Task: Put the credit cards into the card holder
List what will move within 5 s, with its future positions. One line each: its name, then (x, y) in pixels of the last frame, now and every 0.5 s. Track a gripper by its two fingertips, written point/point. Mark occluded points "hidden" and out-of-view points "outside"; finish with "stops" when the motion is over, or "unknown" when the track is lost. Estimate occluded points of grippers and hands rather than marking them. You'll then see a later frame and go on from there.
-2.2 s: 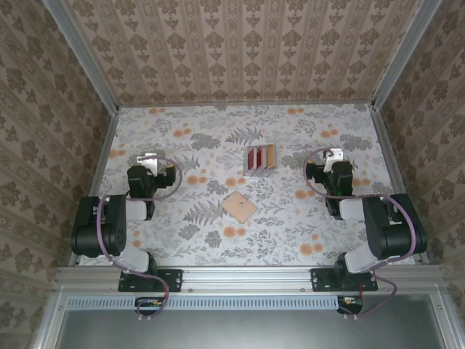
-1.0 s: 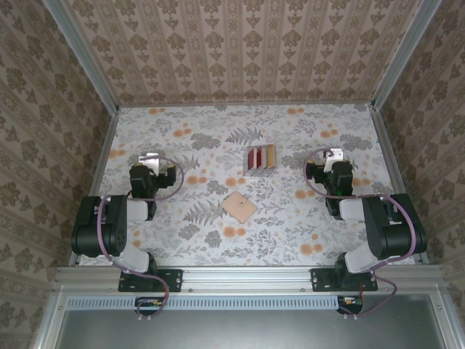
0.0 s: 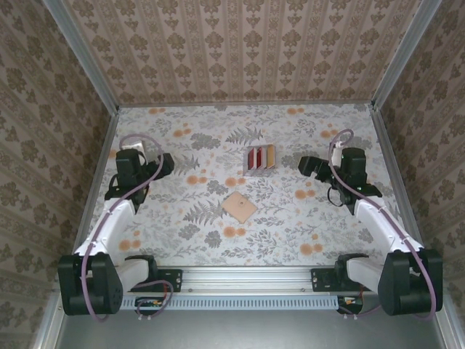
tan card holder wallet: (239, 207) (239, 207) (239, 207) (239, 207) (241, 206) (243, 204) (248, 201) (254, 199) (261, 197) (264, 197) (268, 197)
robot's left gripper: (143, 166)/(167, 158) (182, 191)/(203, 185) (188, 197)/(209, 190) (188, 197)/(209, 190) (191, 196)/(212, 189) (198, 195)/(217, 188) (210, 189)/(228, 185) (226, 191)/(241, 186) (228, 189)/(243, 184) (228, 190)/(243, 185) (234, 197)/(246, 192)
robot's right gripper: (302, 161)/(322, 166) (266, 202)/(285, 200) (234, 204)/(248, 198) (237, 207)/(247, 202) (242, 203)/(243, 203) (248, 197)/(248, 197) (260, 195)/(260, 196) (260, 193)/(261, 193) (261, 189)/(262, 189) (286, 197)/(286, 198) (295, 205)/(296, 206)

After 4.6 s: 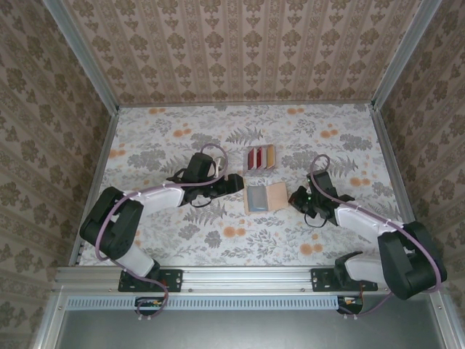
robot's left gripper: (228, 190)/(243, 185) (236, 196)/(248, 191) (250, 195)/(261, 192) (257, 187)/(266, 184) (245, 184)/(256, 180) (223, 170)/(235, 167) (213, 150)/(224, 146) (211, 151)/(223, 148) stops
robot's right gripper: (290, 201)/(291, 201) (295, 205)/(296, 206) (294, 204)/(295, 205) (293, 204)/(294, 205) (292, 199)/(304, 205) (288, 186)/(304, 188) (258, 192)/(273, 190) (247, 194)/(266, 192) (248, 196)/(265, 193) (255, 197)/(261, 197) (269, 204)/(271, 204)

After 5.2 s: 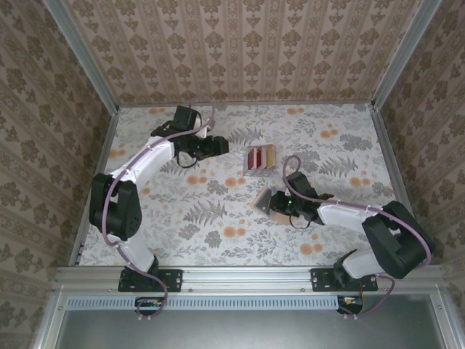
tan card holder wallet: (272, 207) (264, 201) (260, 197) (256, 192) (252, 187) (248, 194) (244, 201) (241, 205) stops
robot's left gripper: (216, 154)/(228, 151) (223, 195)/(234, 191) (224, 201)/(236, 193) (233, 193)/(242, 183) (237, 185)/(240, 182) (231, 190)/(232, 189) (228, 194)/(229, 194) (222, 203)/(226, 202) (217, 207)/(223, 205) (203, 202)/(210, 200) (198, 154)/(207, 151)
robot's right gripper: (270, 203)/(272, 204) (265, 198)/(266, 198) (259, 188)/(260, 189) (257, 182)/(258, 182) (257, 184)/(258, 184) (267, 196)/(274, 199) (249, 188)/(255, 189) (246, 208)/(250, 209) (247, 208)/(251, 208) (249, 207)/(255, 207) (254, 189)/(261, 190)

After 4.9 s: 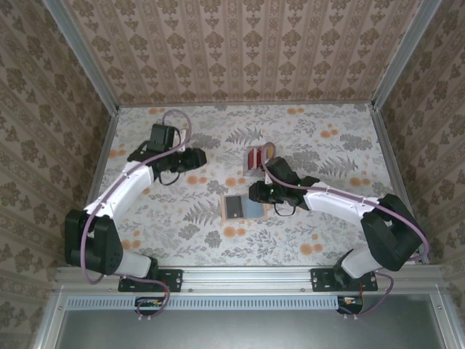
robot's left gripper: (196, 163)/(205, 160) (204, 136)/(213, 133) (214, 133)/(222, 128) (218, 140)/(226, 136) (223, 146)/(232, 143) stops
robot's right gripper: (250, 194)/(257, 195) (272, 157)/(281, 160) (277, 126)/(288, 130) (271, 144)/(281, 148) (266, 151)/(276, 154) (258, 152)/(269, 154) (257, 153)/(268, 155) (256, 154)/(267, 155) (255, 155)/(267, 155) (248, 155)/(259, 156) (248, 156)/(259, 157)

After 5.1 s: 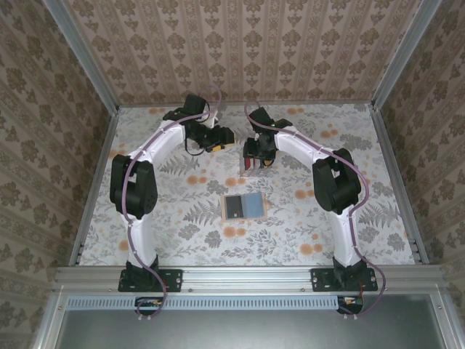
blue credit card: (262, 159) (262, 159) (262, 159) (262, 159) (262, 159) (259, 158) (259, 150) (255, 155) (247, 182) (246, 196) (246, 202)
robot's left gripper: (224, 148)/(234, 144) (224, 147)/(234, 143) (224, 147)/(234, 143) (224, 147)/(233, 143) (224, 147)/(233, 143) (224, 147)/(233, 143) (224, 147)/(233, 143) (224, 148)/(233, 144) (221, 149)/(231, 145) (218, 155)/(228, 151) (217, 200)/(229, 198)
robot's right gripper: (247, 156)/(259, 158) (248, 156)/(259, 158) (249, 155)/(259, 157) (254, 156)/(260, 157) (256, 155)/(260, 156) (258, 153)/(260, 153) (261, 146)/(262, 146) (258, 144)/(259, 144) (248, 195)/(250, 195) (249, 198)/(251, 198) (246, 200)/(248, 200)

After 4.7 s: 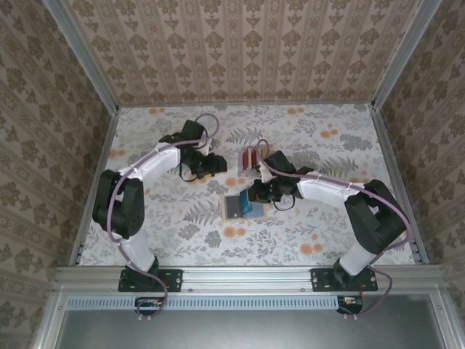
blue credit card: (246, 201) (246, 203) (246, 204) (244, 205) (239, 207) (237, 207) (236, 207) (236, 208) (238, 209) stops
robot's left gripper: (214, 174)/(225, 171) (216, 206)/(227, 204) (222, 208)/(231, 206) (225, 210)/(229, 209) (226, 209)/(229, 208) (227, 209)/(230, 208) (227, 209)/(230, 208) (227, 209)/(231, 208) (227, 211)/(231, 210) (228, 213)/(231, 213) (226, 210)/(231, 209)
robot's right gripper: (248, 198)/(250, 198) (248, 199)/(249, 199) (249, 201)/(250, 201) (249, 205)/(250, 205) (244, 206)/(246, 206) (242, 206)/(244, 206) (241, 206)/(243, 206) (241, 206)/(243, 206) (240, 207)/(245, 208) (242, 206)/(249, 205) (251, 206)/(253, 206)

